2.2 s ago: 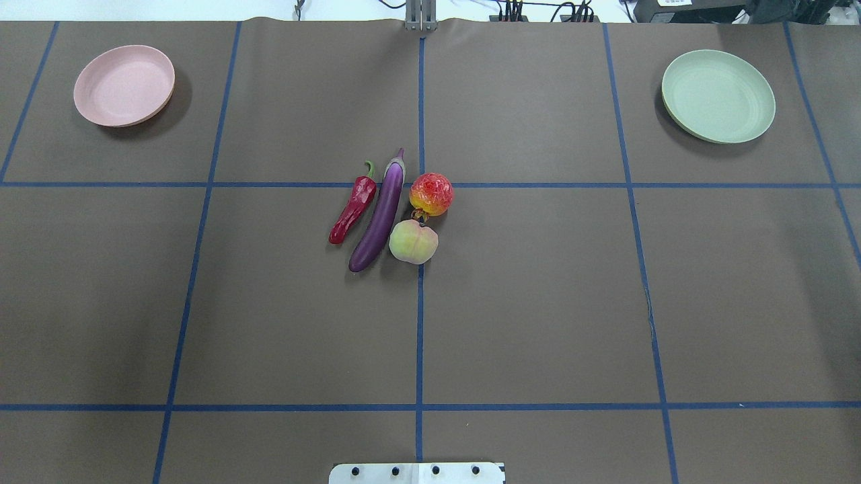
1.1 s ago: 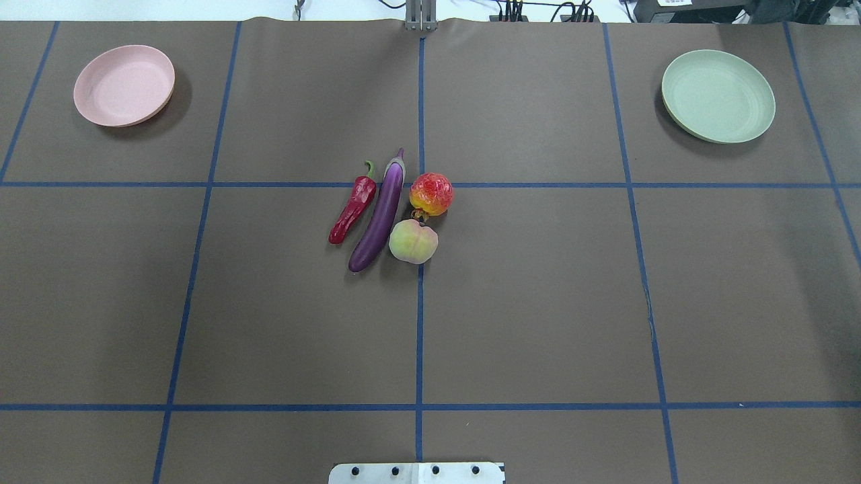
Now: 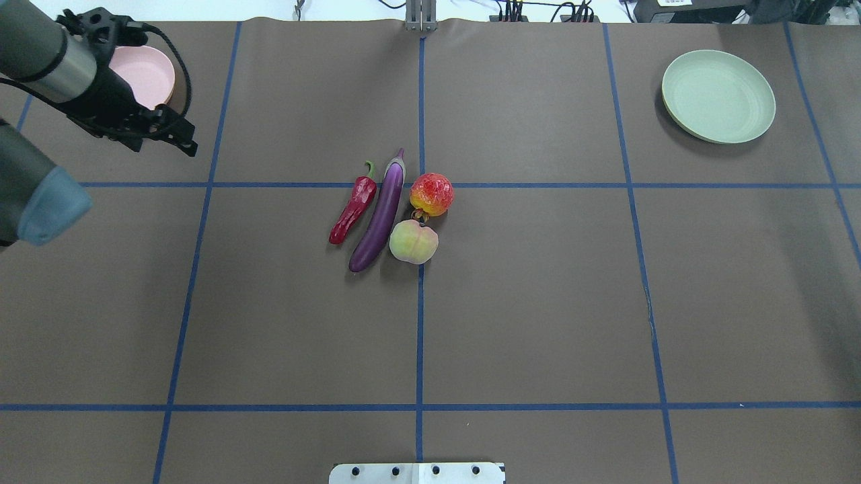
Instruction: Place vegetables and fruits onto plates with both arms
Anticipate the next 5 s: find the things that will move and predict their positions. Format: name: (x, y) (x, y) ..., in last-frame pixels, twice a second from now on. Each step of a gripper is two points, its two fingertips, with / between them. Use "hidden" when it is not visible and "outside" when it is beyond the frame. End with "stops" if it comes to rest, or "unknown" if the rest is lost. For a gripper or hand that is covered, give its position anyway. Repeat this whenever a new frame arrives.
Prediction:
red chili pepper: (354, 207) (354, 207) (354, 207) (354, 207) (354, 207) (354, 207) (353, 207) (350, 207) (345, 198) (339, 187) (323, 165)
robot's left gripper: (146, 148)/(196, 153) (246, 171)/(295, 170) (303, 187)/(349, 186) (316, 197)/(359, 196) (324, 202)/(365, 201) (327, 207)/(368, 207) (327, 208)/(366, 208) (330, 211)/(367, 211) (335, 217)/(367, 217) (340, 211)/(359, 211) (323, 177)/(337, 176)
robot's right gripper: outside outside outside outside (835, 154)/outside (789, 143)/(836, 149) (776, 139)/(823, 145) (763, 131)/(811, 138) (737, 122)/(785, 131) (697, 112)/(746, 124) (612, 118)/(662, 128)

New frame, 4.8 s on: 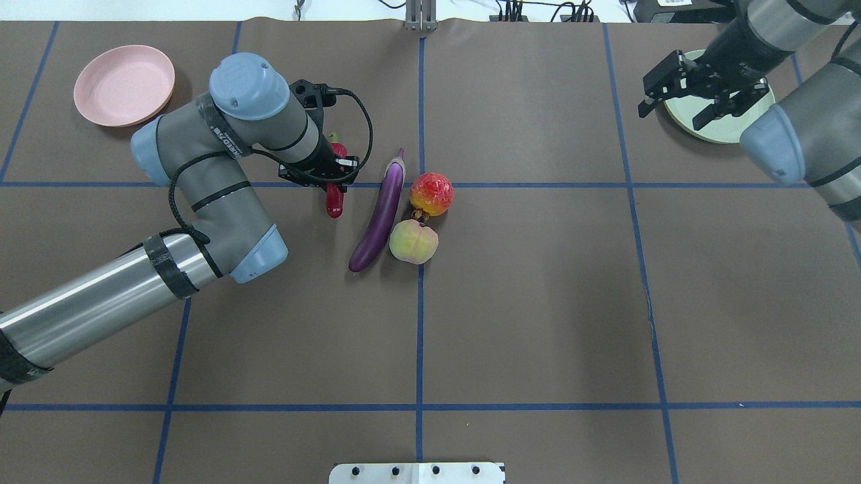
red chili pepper: (335, 179) (296, 131) (217, 85) (143, 54) (110, 47) (99, 47) (115, 58) (127, 70) (133, 77) stops
red pomegranate: (430, 195) (430, 195) (430, 195) (430, 195) (430, 195) (431, 195) (433, 196) (434, 197) (435, 198) (431, 185) (438, 158)
robot's left gripper: (331, 188)/(344, 188) (294, 142)/(308, 141) (221, 93)/(235, 92) (145, 65)/(159, 65) (104, 53)/(119, 54) (85, 54)/(101, 56) (101, 71)/(116, 74) (101, 75)/(128, 82) (86, 67)/(136, 80) (89, 64)/(139, 77) (146, 66)/(194, 74)
robot's right gripper: (639, 115)/(689, 126) (548, 123)/(599, 134) (472, 134)/(521, 147) (437, 157)/(485, 171) (418, 178)/(465, 190) (416, 188)/(462, 199) (417, 190)/(463, 201) (416, 189)/(462, 200) (414, 184)/(460, 195) (417, 183)/(454, 193) (419, 146)/(456, 157)

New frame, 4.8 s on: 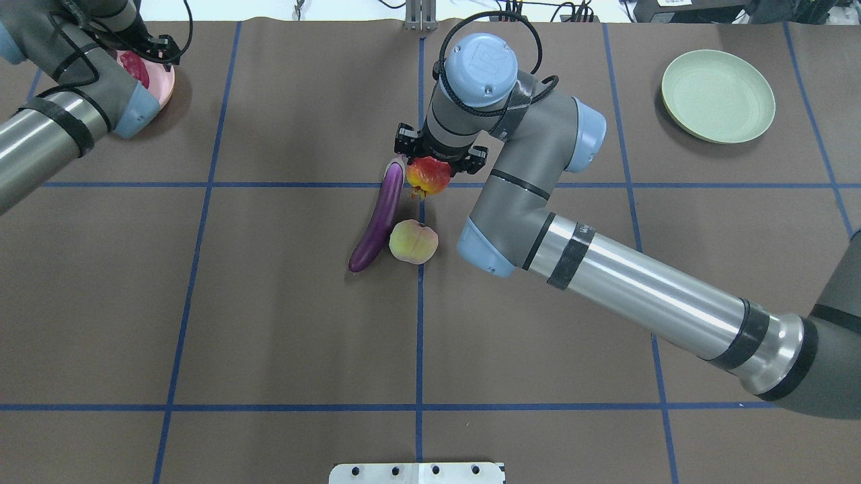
purple eggplant: (379, 215) (379, 215) (379, 215) (379, 215) (379, 215) (379, 215) (379, 215) (375, 203) (369, 190) (363, 174) (352, 153)
red pomegranate: (428, 173) (463, 121) (518, 101) (574, 87) (628, 75) (667, 65) (701, 67) (711, 73) (717, 79) (714, 88) (704, 98)
robot's left gripper: (119, 61)/(168, 71) (227, 90)/(273, 92) (329, 143)/(378, 139) (356, 177)/(405, 174) (365, 187)/(413, 185) (363, 186)/(410, 185) (368, 197)/(414, 196) (377, 201)/(405, 201) (377, 186)/(395, 185) (363, 156)/(381, 156) (353, 138)/(371, 137)
robot's right gripper: (414, 162)/(451, 173) (445, 107)/(483, 120) (505, 85)/(543, 94) (555, 79)/(594, 83) (613, 67)/(652, 67) (652, 60)/(692, 56) (684, 62)/(724, 56) (701, 66)/(741, 59) (710, 73)/(750, 65) (696, 86)/(734, 78) (677, 86)/(724, 77)

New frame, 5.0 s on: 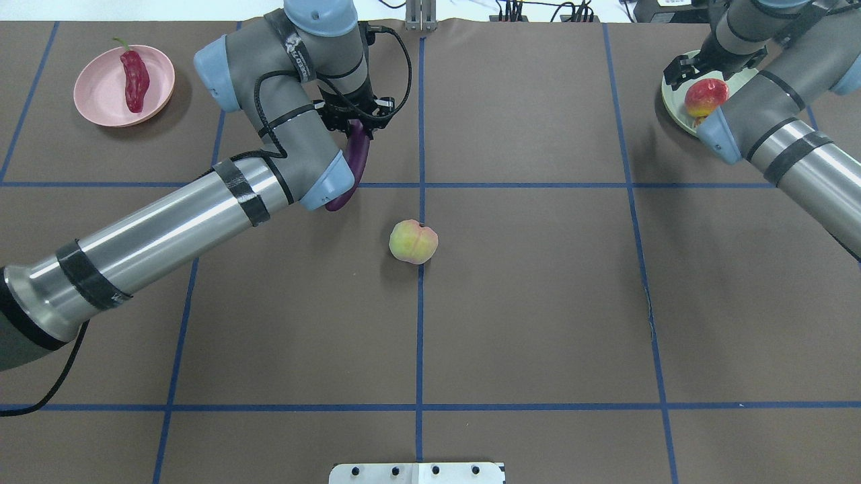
purple eggplant: (351, 152) (322, 111) (266, 70) hidden hidden hidden hidden hidden hidden hidden (108, 67)
robot's left gripper: (352, 136)/(370, 136) (324, 94)/(343, 93) (267, 48)/(286, 48) (203, 19)/(223, 21) outside outside (102, 28)/(121, 33) (97, 44)/(117, 49) (72, 28)/(124, 43) (62, 8)/(117, 23) outside/(112, 7)
robot's right gripper: (676, 86)/(723, 76) (663, 73)/(711, 69) (617, 77)/(665, 84) (545, 106)/(592, 118) (476, 136)/(524, 151) (439, 151)/(487, 168) (432, 154)/(481, 171) (430, 154)/(478, 171) (420, 172)/(469, 188) (403, 203)/(451, 217) (396, 225)/(444, 237)

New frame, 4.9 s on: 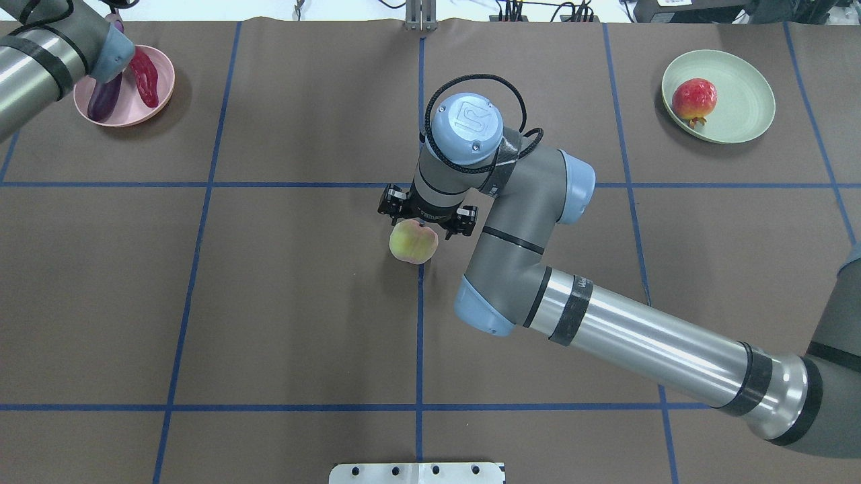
yellow-green peach: (413, 242) (413, 242) (413, 242) (413, 242) (413, 242) (412, 242) (411, 242) (409, 241) (405, 236) (406, 222) (425, 187)
robot's left gripper: outside/(113, 11) outside/(110, 6) outside/(109, 7) outside/(109, 7) outside/(108, 7) outside/(109, 7) outside/(109, 7) outside/(108, 7) outside/(108, 8) outside/(110, 6) (74, 4)/(129, 14)
robot's right gripper: (397, 221)/(445, 233) (394, 231)/(443, 243) (395, 235)/(443, 245) (393, 235)/(441, 246) (390, 234)/(438, 244) (391, 235)/(439, 245) (389, 237)/(437, 247) (385, 237)/(433, 247) (384, 237)/(429, 246) (378, 222)/(423, 232) (402, 186)/(448, 197)

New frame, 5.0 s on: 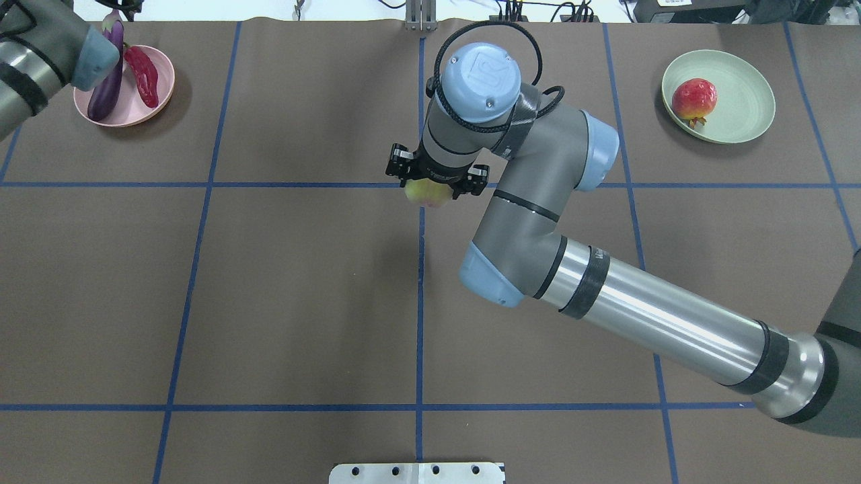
yellow-green peach: (428, 184) (489, 143) (593, 96) (696, 59) (765, 55) (772, 76) (764, 89) (762, 93) (758, 99) stops
robot's left gripper: (73, 7)/(128, 17) (44, 56)/(100, 64) (36, 73)/(90, 82) (29, 84)/(82, 93) (13, 78)/(66, 92) outside/(25, 81) outside/(12, 76) outside/(10, 77) outside/(10, 76) outside/(1, 74) outside
robot's right gripper: (405, 184)/(451, 195) (465, 144)/(513, 149) (566, 102)/(614, 97) (671, 63)/(718, 51) (762, 60)/(805, 45) (759, 88)/(796, 74) (748, 104)/(782, 89) (742, 98)/(778, 83) (726, 72)/(770, 58) (762, 47)/(813, 38) (816, 86)/outside

